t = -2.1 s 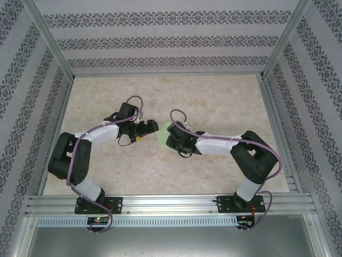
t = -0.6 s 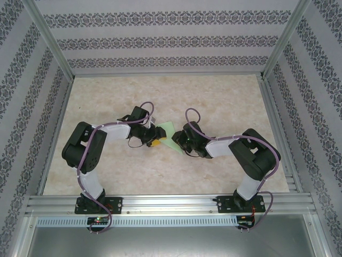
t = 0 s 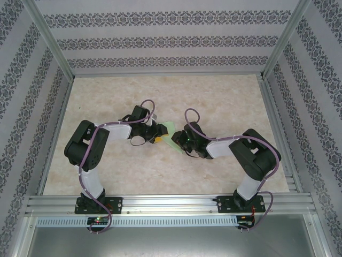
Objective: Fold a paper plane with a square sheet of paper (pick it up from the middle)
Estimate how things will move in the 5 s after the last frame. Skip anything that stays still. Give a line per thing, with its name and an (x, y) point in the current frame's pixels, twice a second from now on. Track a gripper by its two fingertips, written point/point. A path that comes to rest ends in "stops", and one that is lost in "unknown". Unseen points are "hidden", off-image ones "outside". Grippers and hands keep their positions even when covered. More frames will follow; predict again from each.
robot's left gripper: (163, 139)/(168, 134) (167, 137)/(167, 137) (166, 137)/(166, 137) (166, 136)/(166, 136) (166, 136)/(166, 136) (162, 135)/(167, 131) (150, 129)/(156, 122) (155, 136)/(161, 131) (159, 137)/(164, 133) (161, 138)/(165, 135) (164, 139)/(167, 136)
robot's right gripper: (173, 138)/(176, 141) (173, 135)/(181, 137) (169, 141)/(177, 137) (169, 146)/(175, 140) (170, 142)/(175, 138) (172, 141)/(173, 140) (173, 141)/(173, 141) (170, 143)/(170, 143) (168, 142)/(168, 142) stops

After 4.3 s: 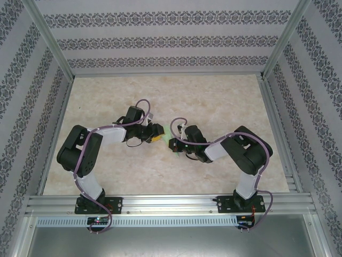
robot's left gripper: (160, 137)/(165, 134) (162, 140)/(166, 136) (165, 138)/(167, 136) (165, 139)/(167, 138) (164, 140)/(166, 139) (165, 140)/(167, 138) (167, 140)/(169, 139) (166, 142)/(168, 140) (166, 141)/(168, 140) (169, 141)/(171, 139) (169, 144)/(171, 143)
robot's right gripper: (168, 144)/(168, 144) (168, 143)/(168, 143) (167, 143)/(167, 143) (167, 143)/(168, 143) (169, 145)/(171, 146) (170, 147)/(171, 148) (170, 147)/(171, 148) (170, 148)/(172, 149) (172, 150)/(173, 151) stops

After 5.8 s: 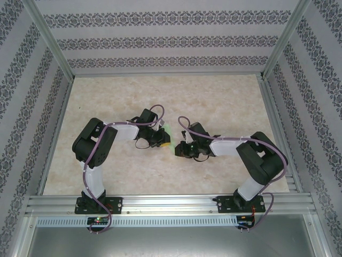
robot's left gripper: (168, 144)/(170, 143) (168, 144)/(170, 143) (168, 144)/(170, 143) (168, 144)/(170, 143) (168, 144)/(170, 143) (168, 144)/(170, 143) (170, 141)/(172, 140) (170, 146)/(171, 145) (169, 145)/(170, 145) (168, 139)/(169, 139) (166, 136)/(167, 135)
robot's right gripper: (175, 154)/(177, 154) (170, 148)/(172, 148) (171, 152)/(172, 152) (174, 157)/(175, 157) (176, 154)/(177, 154) (171, 152)/(173, 152) stops

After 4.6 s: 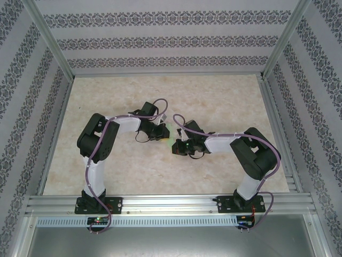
light green folded paper: (168, 137) (168, 137) (168, 137) (169, 138) (170, 139) (170, 140) (170, 140) (176, 135) (183, 129) (178, 138) (177, 140)
robot's left gripper: (167, 138)/(169, 138) (165, 134)/(166, 134) (158, 125)/(159, 124) (148, 119)/(151, 118) (150, 130)/(161, 128) (161, 133)/(175, 134) (162, 137)/(169, 137) (165, 134)/(166, 134) (175, 126)/(175, 126) (172, 136)/(172, 135) (169, 138)/(169, 137)
robot's right gripper: (173, 153)/(173, 153) (173, 153)/(173, 153) (173, 153)/(173, 153) (174, 153)/(175, 153) (177, 126)/(186, 129) (199, 131)/(213, 138) (201, 132)/(214, 139) (200, 130)/(213, 138) (193, 127)/(203, 132) (179, 134)/(186, 136) (174, 137)/(182, 139)

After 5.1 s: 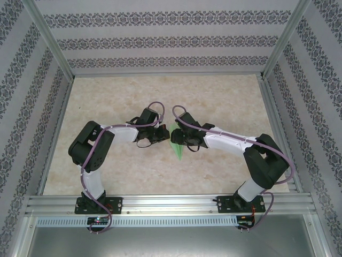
light green folded paper: (177, 140) (177, 140) (177, 140) (181, 141) (183, 141) (182, 139) (180, 132) (173, 112) stops
robot's left gripper: (169, 137)/(169, 137) (169, 137)/(169, 137) (170, 138)/(170, 138) (164, 137)/(169, 135) (146, 134)/(159, 128) (140, 136)/(156, 129) (135, 135)/(151, 128) (132, 134)/(148, 128) (131, 134)/(148, 128) (115, 111)/(134, 106) (86, 126)/(105, 119)
robot's right gripper: (174, 138)/(182, 140) (173, 144)/(180, 145) (173, 146)/(179, 147) (180, 145)/(180, 145) (182, 145)/(184, 145) (182, 146)/(184, 146) (181, 132)/(182, 132) (174, 116)/(175, 116) (173, 119)/(176, 119) (180, 95)/(198, 98) (230, 117)/(249, 121)

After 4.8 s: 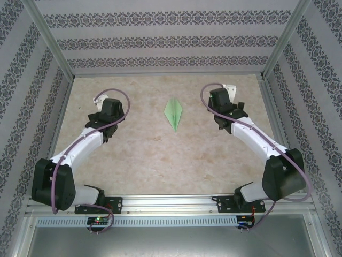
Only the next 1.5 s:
robot's left gripper: (96, 117)/(116, 110) (89, 128)/(108, 124) (102, 118)/(120, 118) (103, 119)/(121, 119)
robot's right gripper: (216, 101)/(236, 105) (232, 120)/(251, 123) (231, 110)/(250, 114) (229, 111)/(247, 114)

